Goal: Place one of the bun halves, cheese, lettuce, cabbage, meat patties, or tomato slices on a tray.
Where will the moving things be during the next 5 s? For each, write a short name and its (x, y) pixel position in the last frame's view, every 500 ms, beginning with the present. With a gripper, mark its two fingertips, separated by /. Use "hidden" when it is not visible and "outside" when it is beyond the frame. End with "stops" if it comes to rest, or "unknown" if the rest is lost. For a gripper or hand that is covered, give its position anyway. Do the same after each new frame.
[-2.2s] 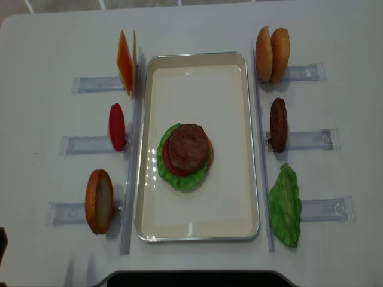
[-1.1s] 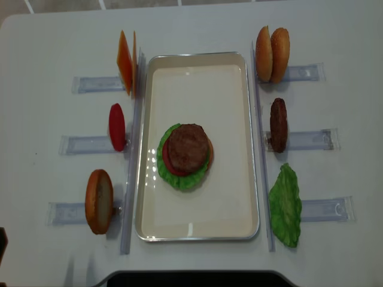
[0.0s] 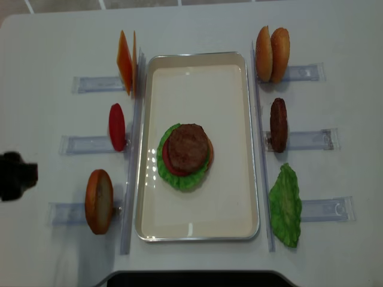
orange cheese slice: (134, 65) (134, 65) (134, 65) (134, 65) (134, 65) (133, 65) (133, 48) (133, 69) (147, 107) (174, 122) (185, 137)
black gripper: (36, 166)/(35, 181) (61, 114)/(53, 125) (86, 63)/(72, 69) (118, 44)/(101, 47) (136, 42)/(120, 47) (138, 52)/(129, 54) (133, 39)/(130, 40) (133, 59)/(130, 61) (146, 99)/(144, 101) (171, 114)/(169, 117) (181, 130)/(178, 133)

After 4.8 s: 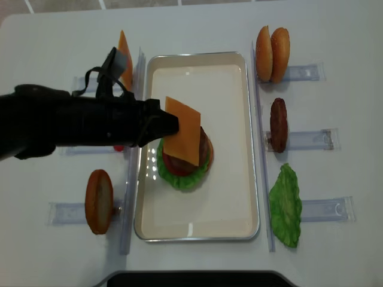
orange cheese slice: (182, 131) (189, 146) (190, 138) (183, 139) (178, 141) (177, 146) stops
black gripper: (178, 124)/(176, 127) (185, 139)/(182, 142) (186, 131)/(183, 135) (178, 132)/(176, 135) (173, 130)/(169, 135) (167, 117)/(154, 129) (133, 86)/(112, 97) (72, 80)/(49, 88) (37, 99)/(22, 110) (43, 123)/(45, 144) (38, 203)/(36, 229)

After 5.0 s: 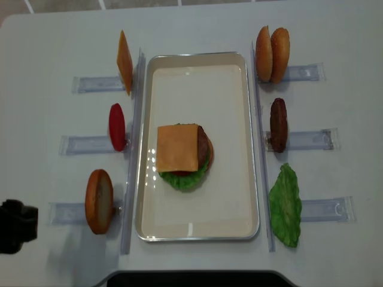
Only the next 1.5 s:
black gripper: (37, 210)/(35, 236) (18, 221)/(19, 260) (7, 229)/(5, 286) (10, 229)/(2, 286)

